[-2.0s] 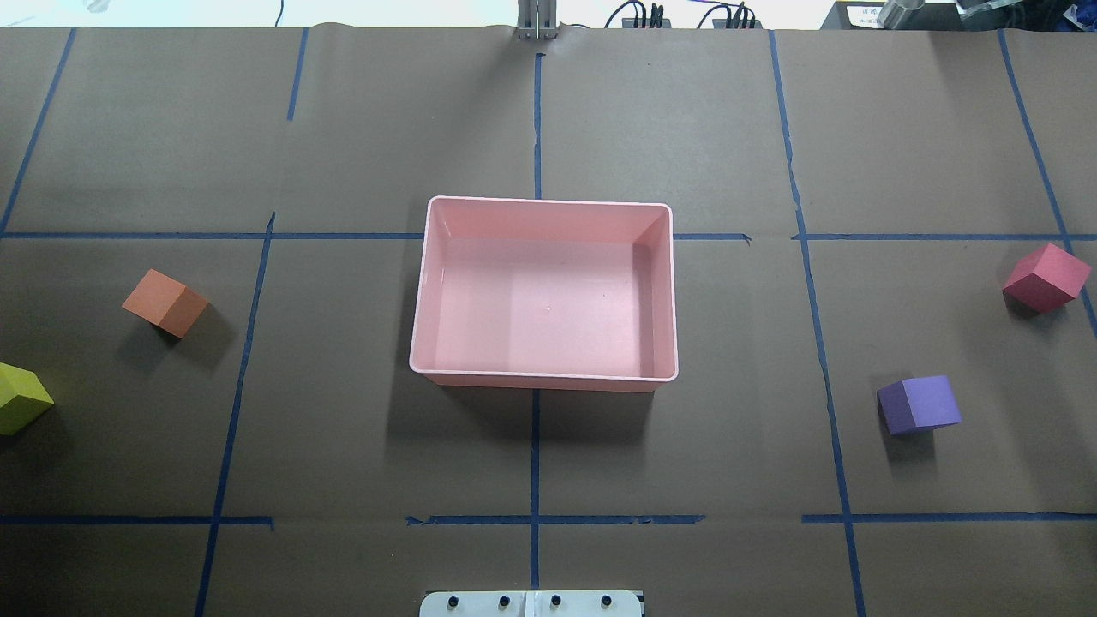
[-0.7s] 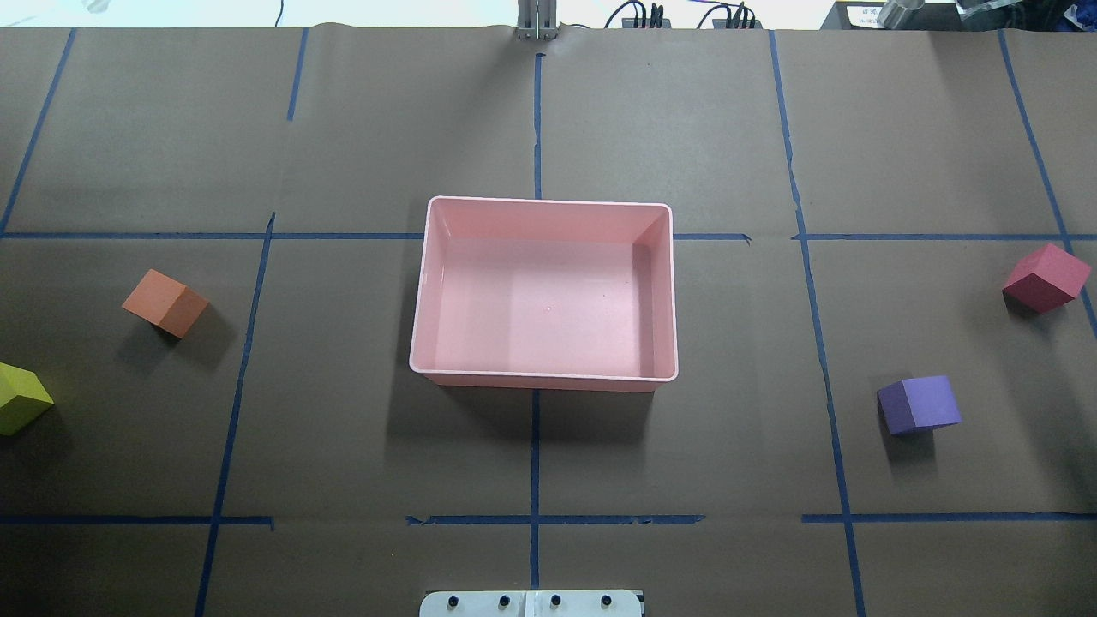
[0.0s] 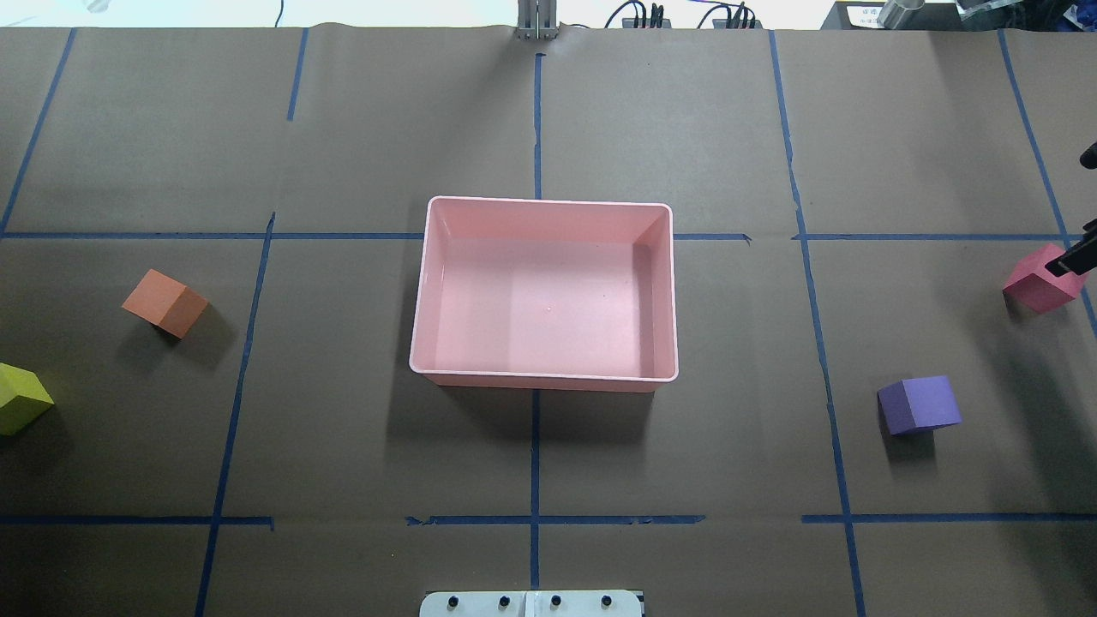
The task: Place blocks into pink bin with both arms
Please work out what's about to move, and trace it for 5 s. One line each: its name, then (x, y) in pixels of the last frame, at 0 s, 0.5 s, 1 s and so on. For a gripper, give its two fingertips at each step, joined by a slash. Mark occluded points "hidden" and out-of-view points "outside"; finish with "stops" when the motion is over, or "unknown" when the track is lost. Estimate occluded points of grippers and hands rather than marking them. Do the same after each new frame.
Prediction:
red block: (1046, 278) (1046, 278) (1037, 273) (994, 257) (901, 247) (775, 259) (641, 286) (570, 300) stops
robot's left gripper: outside outside outside outside outside outside outside outside (53, 260)/(101, 291) (96, 279)/(148, 305) (133, 286)/(183, 311)
robot's right gripper: (1049, 275)/(1084, 239) (1040, 299)/(1073, 263) (1028, 291)/(1052, 265) (992, 262)/(1023, 246) (876, 238)/(919, 236) (695, 260)/(741, 271) (585, 277)/(633, 293) (580, 271)/(652, 291) (662, 240)/(737, 249) (705, 234)/(780, 239) (710, 233)/(784, 238)

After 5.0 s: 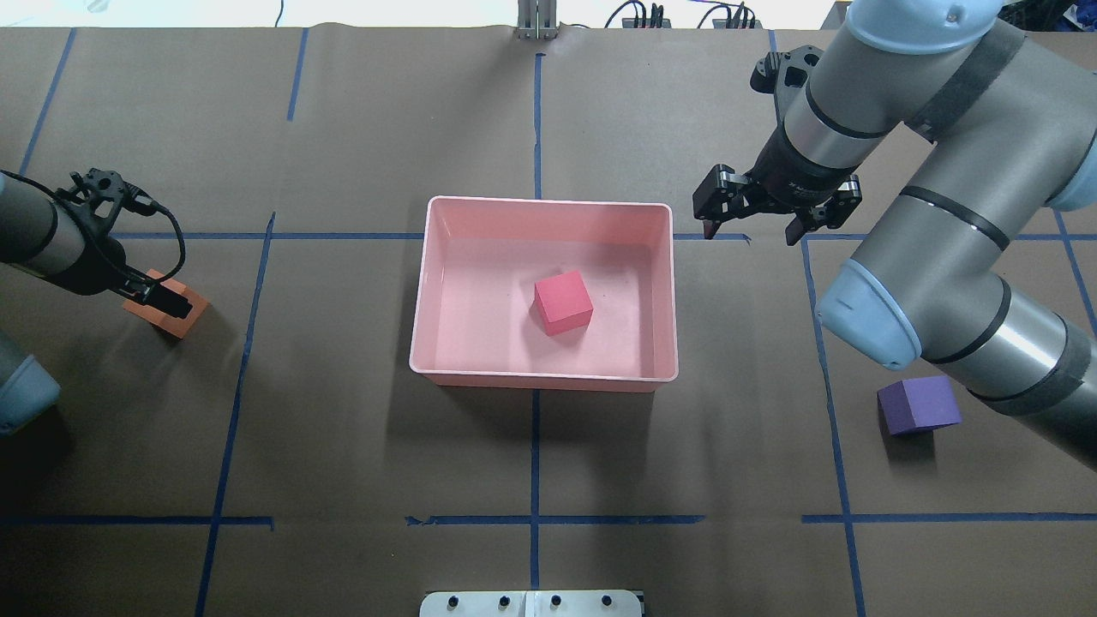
orange block: (165, 303) (165, 303) (188, 270) (268, 229) (383, 273) (462, 335) (464, 343) stops
purple block: (919, 405) (919, 405) (919, 405) (919, 405) (919, 405) (919, 405) (919, 405) (919, 405) (919, 405) (910, 400) (884, 388)
robot's left gripper: (133, 286)/(183, 311) (146, 299)/(188, 319) (167, 282)/(198, 297) (239, 221)/(277, 230) (383, 251)/(427, 249) (423, 294)/(494, 281) (385, 302)/(460, 296) (375, 304)/(449, 298) (375, 304)/(449, 298) (351, 284)/(426, 286) (228, 219)/(298, 240)
robot's right gripper: (710, 233)/(784, 238) (715, 234)/(789, 238) (752, 218)/(826, 217) (849, 239)/(918, 223) (923, 281)/(985, 256) (968, 321)/(1030, 299) (927, 350)/(992, 343) (897, 375)/(962, 368) (894, 397)/(958, 389) (892, 406)/(944, 398) (871, 398)/(913, 393)

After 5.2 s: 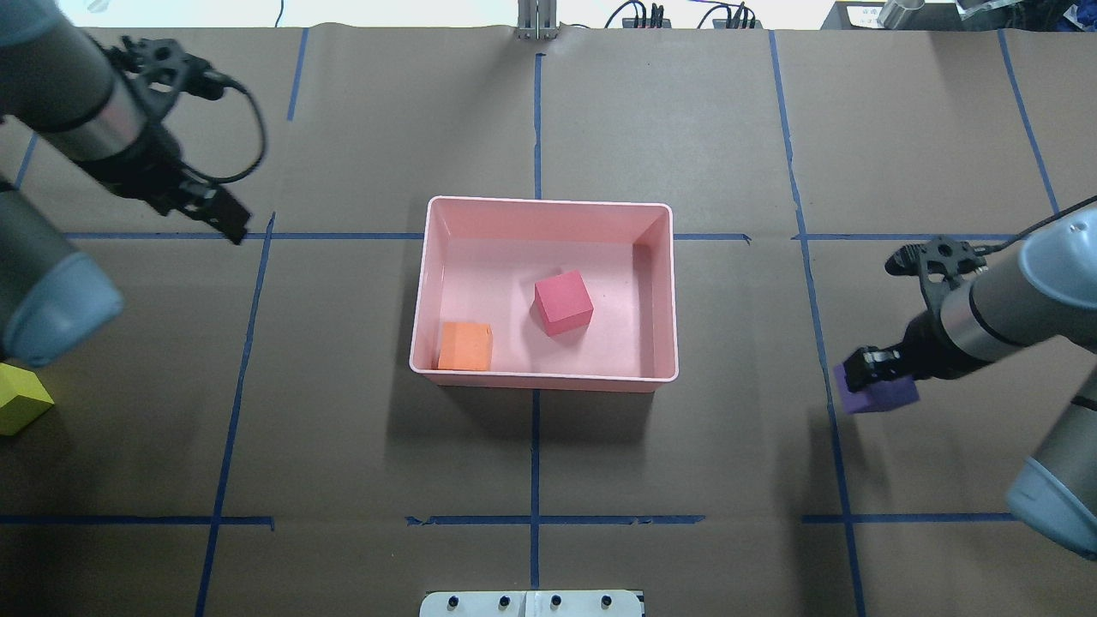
purple block: (876, 384) (759, 327) (704, 331) (649, 335) (612, 338) stops
yellow block: (17, 398) (17, 398) (17, 398) (17, 398) (17, 398) (17, 398) (17, 398) (17, 398) (17, 398) (25, 399) (93, 341)
robot's left gripper: (172, 213)/(240, 239) (25, 263)/(90, 295) outside/(23, 361) outside outside outside outside outside outside/(24, 419) (11, 384)/(42, 408) (57, 346)/(84, 363)
robot's right gripper: (849, 382)/(893, 379) (734, 319)/(784, 325) (621, 290)/(672, 305) (554, 291)/(630, 314) (580, 306)/(658, 324) (592, 310)/(669, 328) (598, 312)/(675, 330) (608, 317)/(685, 333) (615, 320)/(692, 335) (620, 310)/(698, 323) (686, 265)/(765, 269)

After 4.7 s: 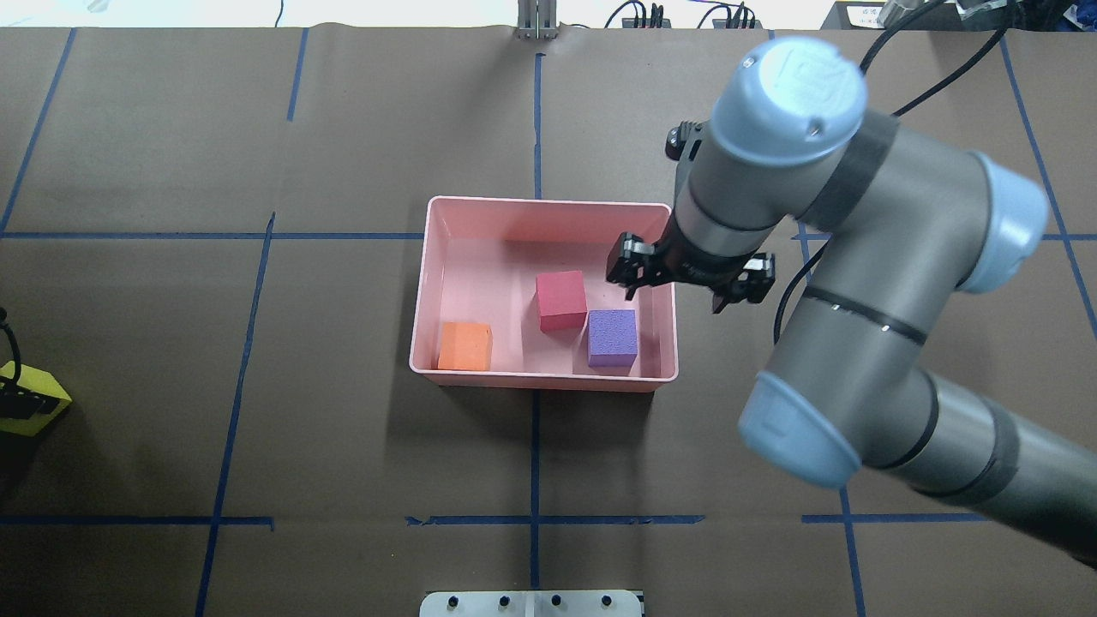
yellow block: (29, 399) (125, 312) (221, 225) (420, 246) (499, 257) (511, 260) stops
robot's left gripper: (22, 384)/(49, 404) (85, 311)/(115, 326) (216, 218)/(258, 225) (430, 238)/(477, 237) (468, 251)/(544, 246) (398, 259)/(474, 262) (244, 205)/(313, 229) outside/(60, 182) outside outside outside
robot's right gripper: (633, 295)/(712, 306) (721, 256)/(799, 254) (865, 246)/(936, 226) (1030, 271)/(1095, 241) (1079, 295)/outside outside outside outside outside stops

